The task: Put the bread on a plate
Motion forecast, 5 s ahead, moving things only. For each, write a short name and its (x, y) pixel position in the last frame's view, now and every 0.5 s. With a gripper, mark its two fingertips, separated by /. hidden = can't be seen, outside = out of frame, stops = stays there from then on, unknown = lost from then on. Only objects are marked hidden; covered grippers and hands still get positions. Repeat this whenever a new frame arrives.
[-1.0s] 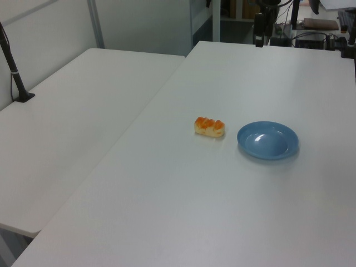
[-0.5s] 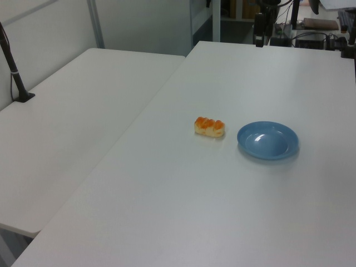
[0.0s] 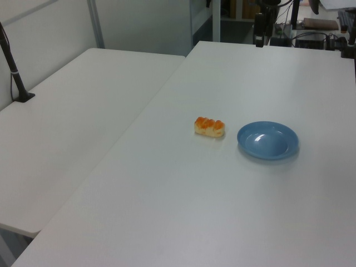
gripper: (268, 36)/(260, 47) (268, 36)/(260, 47) (267, 40)/(258, 51) (262, 44)/(253, 55) (252, 50)/(243, 60) (246, 54)/(237, 64) (245, 55)/(236, 66) (234, 67)/(225, 78) (217, 98)/(208, 110) (214, 111)/(206, 123) (217, 122)/(209, 134)

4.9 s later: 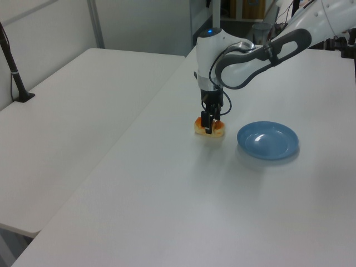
bread roll with orange top: (210, 127) (209, 124) (207, 117) (218, 106) (247, 108) (265, 123) (266, 134) (265, 138) stops
gripper: (217, 120)/(209, 132) (213, 125)/(206, 133) (209, 120)/(203, 127) (218, 107)/(212, 113) (249, 103)/(246, 111) (266, 123)/(264, 131) (265, 134)/(263, 143) (264, 130)/(259, 145) (257, 84)/(250, 98) (267, 41)/(260, 52) unknown

